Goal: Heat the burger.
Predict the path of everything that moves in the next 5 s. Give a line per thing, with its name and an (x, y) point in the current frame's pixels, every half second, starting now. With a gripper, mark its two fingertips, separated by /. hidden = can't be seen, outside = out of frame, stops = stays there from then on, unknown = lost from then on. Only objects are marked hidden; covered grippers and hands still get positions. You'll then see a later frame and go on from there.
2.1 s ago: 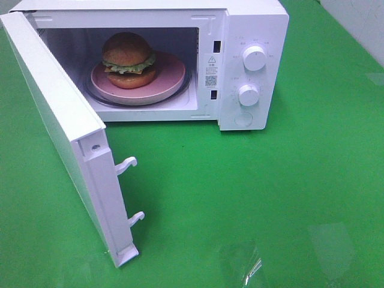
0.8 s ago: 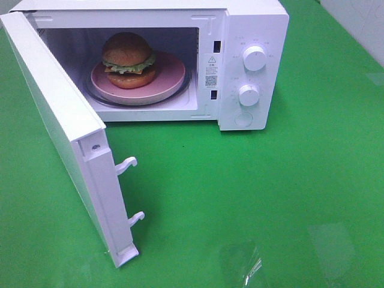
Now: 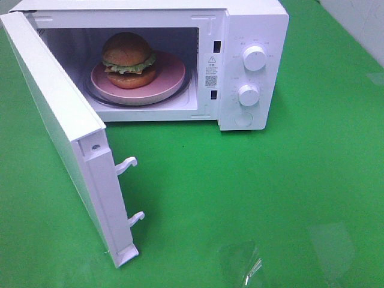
white microwave door: (65, 125) (65, 125) (65, 125) (65, 125) (65, 125) (73, 121) (113, 100) (122, 82) (122, 76) stops
left gripper: outside outside outside outside outside (46, 98)/(47, 135) (88, 85)/(94, 114) (125, 74)/(139, 101) (162, 66)/(179, 88) (180, 81)/(197, 99) (187, 111)/(199, 126)

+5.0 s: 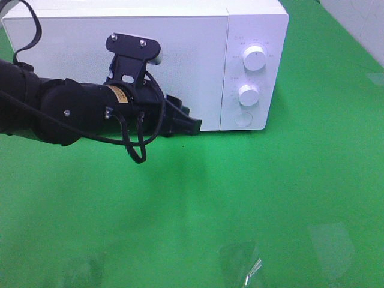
left gripper: (187, 111)/(199, 126) (145, 133)/(151, 160) (33, 141)/(41, 158) outside outside outside outside outside outside outside outside

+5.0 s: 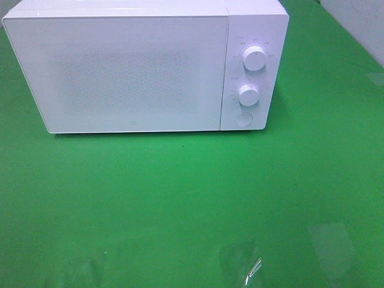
right gripper: outside outside outside (347, 64)/(351, 54) (328, 67)/(333, 58) (300, 77)/(305, 70) (263, 89)/(270, 88) (242, 93)/(259, 95) (232, 92)/(264, 94) (230, 91)/(265, 93) (233, 92)/(263, 94)

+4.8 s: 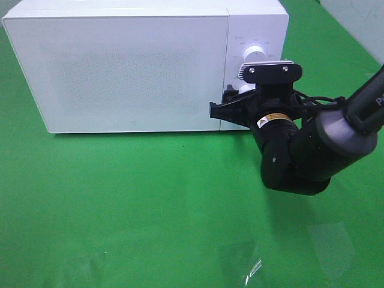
right gripper: (230, 91)/(265, 93) (237, 94)/(259, 95) (240, 92)/(256, 99) (242, 89)/(254, 103) (247, 86)/(248, 105) (248, 86)/(247, 106) (248, 83)/(247, 109) (243, 82)/(246, 120) (239, 94)/(254, 128) (246, 97)/(256, 116) (259, 122)/(266, 136)

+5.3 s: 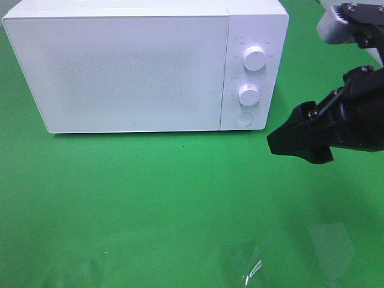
right gripper: (268, 139)/(273, 151) (327, 162)/(334, 180) outside outside outside outside outside outside outside outside (374, 62)/(380, 52)

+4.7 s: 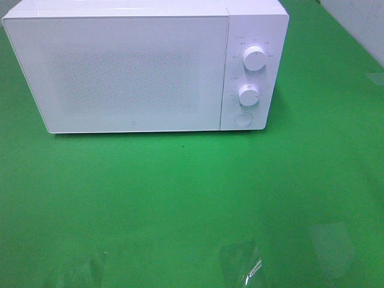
right gripper: outside (374, 62)/(380, 52) (330, 87)/(336, 77) (285, 107)/(290, 98) (242, 114)/(247, 107) (241, 107)/(247, 102) (255, 109)/(260, 117) (257, 132)/(261, 141) (269, 134)/(272, 142) (259, 135)/(262, 143) (254, 125)/(256, 132)

